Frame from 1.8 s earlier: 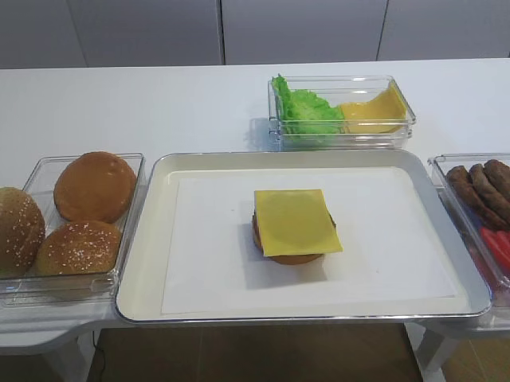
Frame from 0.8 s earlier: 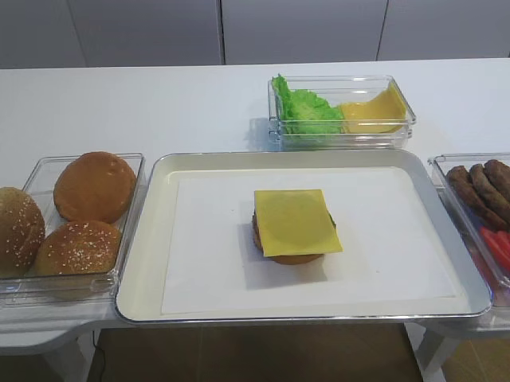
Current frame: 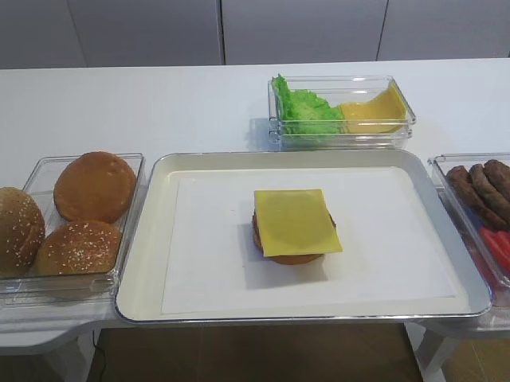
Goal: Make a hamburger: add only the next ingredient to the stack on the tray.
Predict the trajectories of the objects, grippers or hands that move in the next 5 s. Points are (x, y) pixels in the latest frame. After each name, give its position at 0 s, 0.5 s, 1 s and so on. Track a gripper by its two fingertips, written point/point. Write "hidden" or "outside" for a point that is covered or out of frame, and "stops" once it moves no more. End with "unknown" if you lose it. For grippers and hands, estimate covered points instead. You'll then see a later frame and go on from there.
sesame top bun: (11, 235) (11, 235) (11, 235) (11, 235) (11, 235) (9, 235) (11, 233) (14, 219) (5, 169) (125, 144) (237, 151)
robot's left gripper: outside outside outside outside/(14, 205) outside/(13, 203) outside/(10, 210) outside/(6, 211) (6, 209)/(19, 207) outside/(0, 149) (86, 95)/(95, 88) (221, 135)/(229, 127)

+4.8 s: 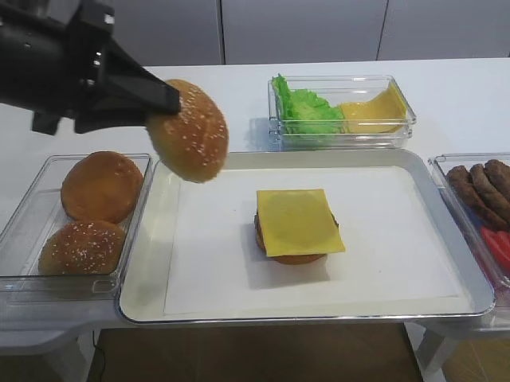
sesame top bun: (187, 131) (257, 159) (287, 174) (297, 185) (302, 193) (304, 194) (309, 195) (302, 196) (300, 198) (299, 200) (297, 202)
robot's left gripper: (169, 114)/(177, 106) (244, 141)/(251, 132) (271, 154)/(277, 145) (283, 166)/(289, 157) (285, 180)/(290, 171) (286, 177)/(291, 168) (291, 173)/(295, 163) (285, 181)/(290, 172) (281, 181)/(286, 172) (283, 185)/(288, 176) (281, 185)/(286, 177)

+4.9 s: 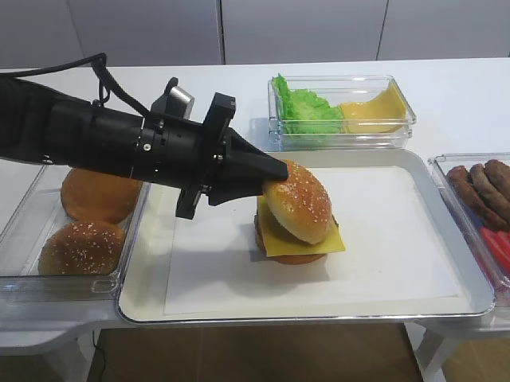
sesame top bun: (297, 202) (296, 204) (296, 207) (293, 209) (293, 210) (294, 211) (294, 214) (296, 218) stops
robot's left gripper: (281, 185)/(286, 177) (280, 190)/(285, 181) (275, 196)/(289, 174) (270, 197)/(289, 169) (273, 208)/(295, 183) (270, 205)/(294, 182) (258, 197)/(287, 176) (257, 210)/(288, 191) (252, 204)/(284, 187) (203, 171)/(240, 161) (62, 186)/(109, 190)

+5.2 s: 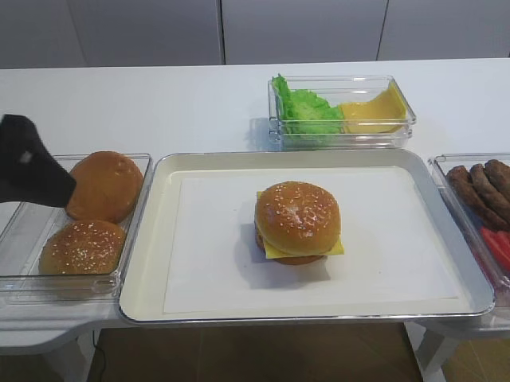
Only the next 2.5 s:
robot's left gripper: (22, 184)/(68, 190) outside outside stops

